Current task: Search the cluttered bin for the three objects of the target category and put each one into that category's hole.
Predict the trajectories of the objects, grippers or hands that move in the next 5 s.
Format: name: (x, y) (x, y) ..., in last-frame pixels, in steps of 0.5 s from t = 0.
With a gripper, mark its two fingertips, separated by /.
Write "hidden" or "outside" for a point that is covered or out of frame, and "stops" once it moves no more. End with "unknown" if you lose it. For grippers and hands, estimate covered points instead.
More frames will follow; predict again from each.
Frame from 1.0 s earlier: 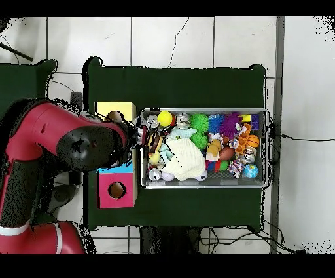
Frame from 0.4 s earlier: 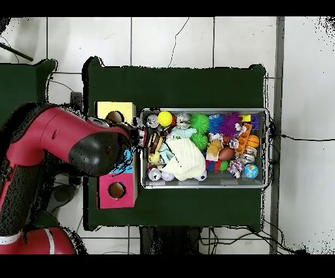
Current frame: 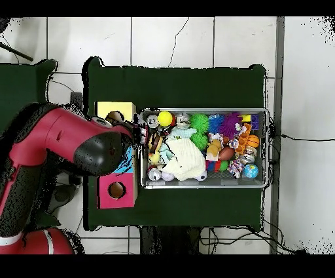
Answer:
crumpled paper ball: (138, 119) (139, 117) (139, 117) (139, 118) (139, 118) (137, 118) (133, 121) (127, 123) (125, 124) (126, 123) (128, 123)
robot gripper: (134, 122)/(142, 123) (135, 120)/(143, 122) (135, 120)/(143, 122) (135, 121)/(143, 122) (135, 121)/(143, 122) (133, 121)/(142, 122) (128, 123)/(137, 124) (123, 125)/(132, 126) stops

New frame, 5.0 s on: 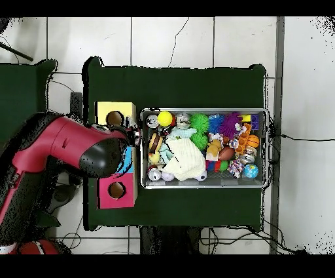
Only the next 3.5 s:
crumpled paper ball: (128, 123) (128, 126) (126, 129) (125, 131) (125, 134) (124, 137) (122, 138) (122, 140)
robot gripper: (124, 126)/(132, 127) (124, 128)/(132, 130) (121, 131)/(130, 133) (120, 134)/(129, 135) (121, 136)/(130, 138) (119, 139)/(128, 140) (117, 140)/(126, 142) (117, 142)/(126, 143)

